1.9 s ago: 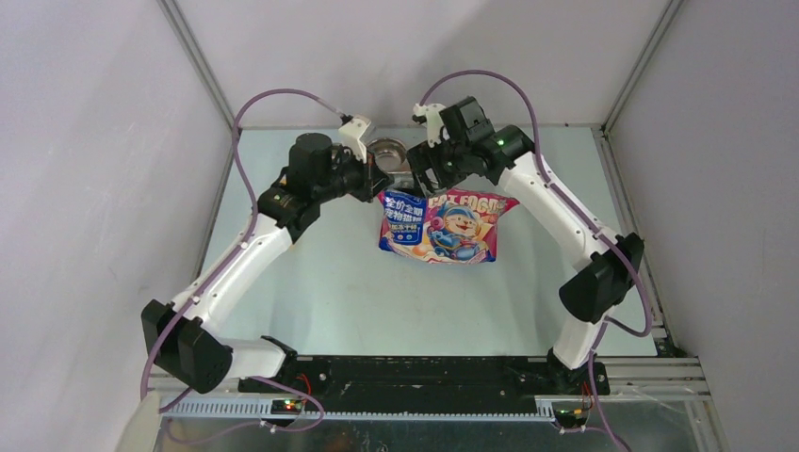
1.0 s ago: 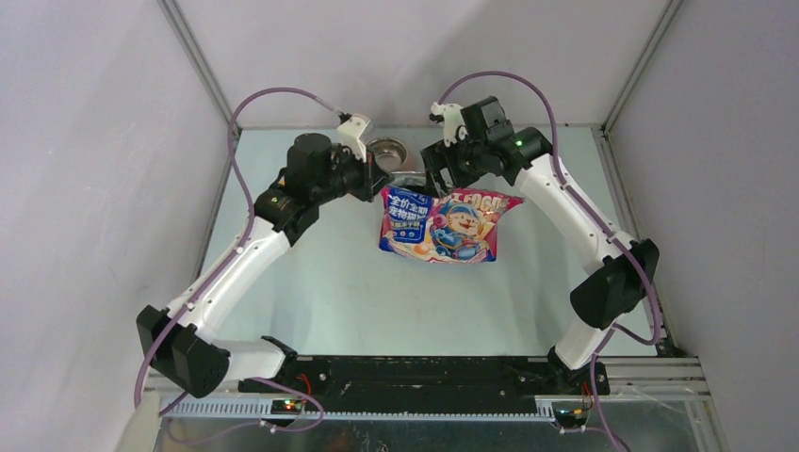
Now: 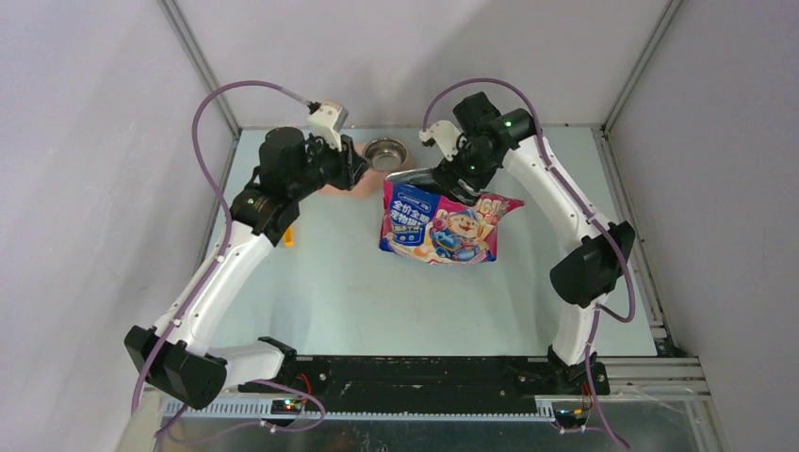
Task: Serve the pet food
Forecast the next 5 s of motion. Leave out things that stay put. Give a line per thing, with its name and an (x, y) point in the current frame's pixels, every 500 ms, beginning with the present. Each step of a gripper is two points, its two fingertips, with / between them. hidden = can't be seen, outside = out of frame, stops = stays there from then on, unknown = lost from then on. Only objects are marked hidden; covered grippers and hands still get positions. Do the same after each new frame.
robot's left gripper: (363, 158)/(371, 162) (365, 159)/(374, 164) (371, 162)/(385, 172) (384, 175)/(398, 189) (388, 176)/(405, 199) (434, 190)/(442, 225) (458, 204)/(463, 236) (461, 202)/(465, 225) (462, 218)/(462, 218) (449, 216)/(449, 216) (437, 213)/(437, 213)
robot's right gripper: (461, 204)/(479, 178) (486, 208)/(504, 180) (495, 205)/(512, 178) (509, 193)/(526, 166) (511, 209)/(524, 181) (488, 194)/(492, 186) (482, 201)/(488, 188) (481, 200)/(486, 190) (483, 193)/(484, 191) (476, 176)/(476, 176) (472, 181)/(472, 181)

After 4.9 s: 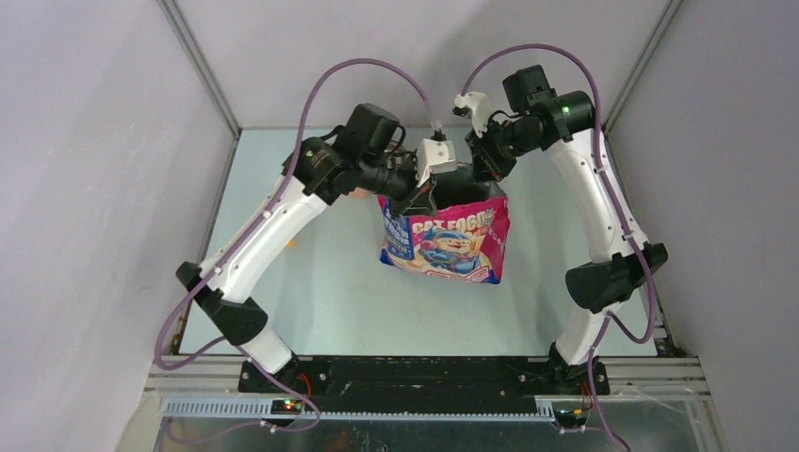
colorful cat food bag: (444, 225) (474, 217) (504, 209) (526, 204) (527, 202) (528, 200) (528, 200) (526, 199) (530, 195) (546, 188) (531, 192)
robot's left gripper: (437, 213)/(437, 213) (435, 183)/(439, 212) (409, 160)/(424, 195) (395, 161)/(414, 196) (400, 166)/(418, 199) (395, 173)/(413, 206) (393, 176)/(411, 209) (393, 177)/(411, 210) (392, 179)/(410, 213) (389, 177)/(408, 211) (373, 177)/(395, 209)
robot's right gripper: (472, 180)/(472, 180) (486, 159)/(486, 159) (553, 142)/(553, 142) (579, 161)/(579, 161) (536, 133)/(558, 118) (523, 142)/(544, 120) (528, 155)/(548, 129) (525, 154)/(543, 130) (552, 126)/(552, 126) (580, 116)/(580, 116) (525, 128)/(525, 128)

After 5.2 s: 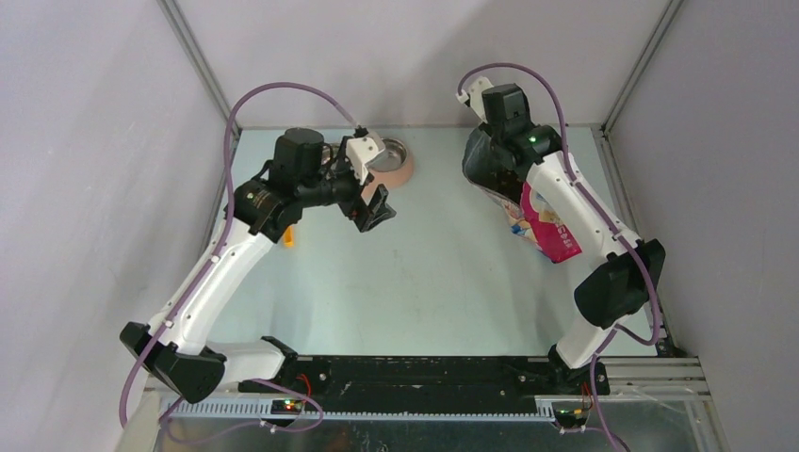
robot's left gripper: (374, 179)/(395, 211) (445, 179)/(451, 214) (495, 172)/(492, 210) (500, 187)/(493, 222) (500, 195)/(496, 214) (496, 203)/(496, 203) (476, 240)/(476, 240) (478, 218)/(473, 248) (396, 179)/(407, 217) (278, 186)/(311, 203) (264, 210)/(296, 213)
robot's right gripper: (524, 129)/(524, 129) (526, 132)/(526, 132) (513, 142)/(513, 142) (511, 145)/(511, 145) (511, 146)/(511, 146) (513, 146)/(513, 146) (504, 145)/(504, 145) (501, 151)/(501, 151) (495, 153)/(512, 139) (502, 135)/(534, 114) (461, 211)/(480, 183)

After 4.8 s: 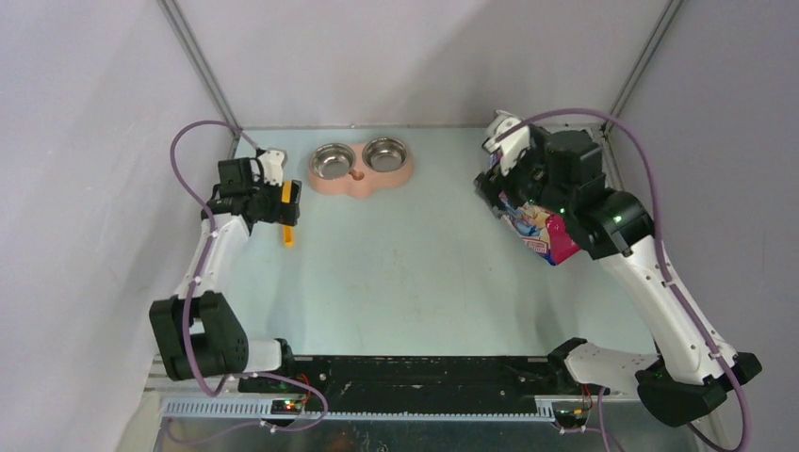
orange plastic scoop: (286, 210) (286, 210) (291, 209) (298, 208) (309, 202) (349, 201) (397, 258) (400, 262) (401, 262) (400, 259) (404, 242)
robot's left gripper: (264, 206)/(298, 213) (269, 222)/(298, 222) (281, 232)/(307, 234) (293, 235)/(296, 235) (289, 219)/(291, 219) (328, 238)/(329, 239) (366, 283)/(366, 283) (368, 286)/(368, 286) (368, 287)/(368, 287) (369, 286)/(368, 288) (356, 257)/(354, 275)
robot's right gripper: (476, 189)/(500, 161) (450, 227)/(465, 197) (448, 229)/(462, 199) (447, 230)/(461, 200) (445, 233)/(459, 202) (446, 243)/(453, 206) (443, 240)/(446, 204) (440, 254)/(439, 221) (433, 246)/(433, 230) (432, 235)/(432, 235) (435, 233)/(435, 233)

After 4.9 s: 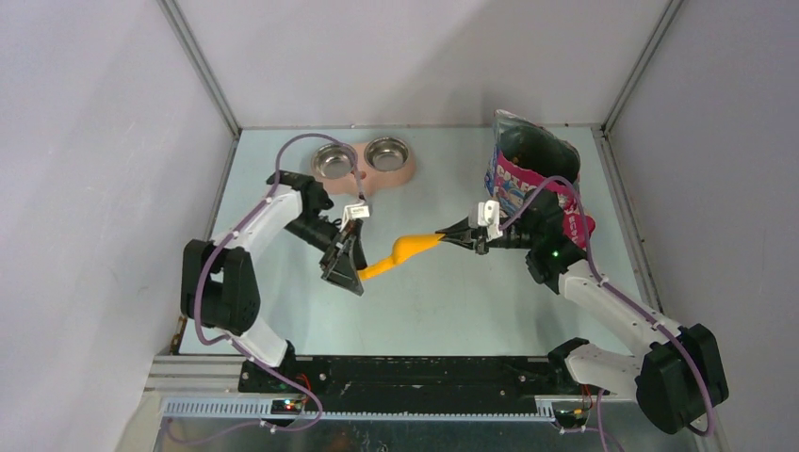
orange plastic scoop: (401, 253) (415, 205) (428, 194) stops
pink double pet bowl: (362, 166) (362, 166) (362, 166) (362, 166) (360, 169) (358, 173) (356, 176) (356, 181) stops
robot's left gripper: (368, 275)/(363, 291) (321, 202)/(337, 217) (324, 158)/(350, 158) (331, 158)/(359, 155) (330, 180)/(358, 175) (324, 184)/(354, 182) (329, 186)/(355, 188) (336, 190)/(358, 194) (331, 190)/(354, 196) (323, 163)/(354, 171) (322, 181)/(351, 193)
robot's right gripper: (434, 235)/(434, 235) (448, 199)/(448, 199) (466, 187)/(466, 187) stops

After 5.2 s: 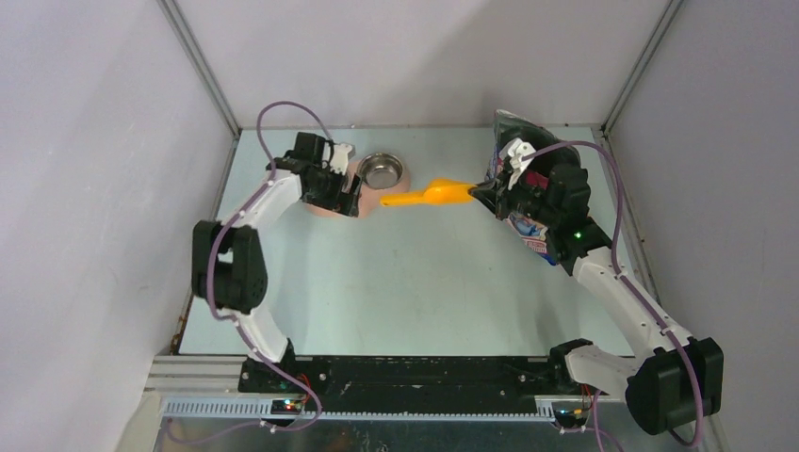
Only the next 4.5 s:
robot's left gripper: (329, 205)/(357, 214) (339, 198)/(367, 204) (340, 200)/(367, 205) (343, 203)/(372, 207) (318, 161)/(351, 165) (364, 174)/(378, 195) (392, 197)/(398, 215) (394, 201)/(399, 217) (396, 201)/(400, 214) (400, 207)/(403, 218)

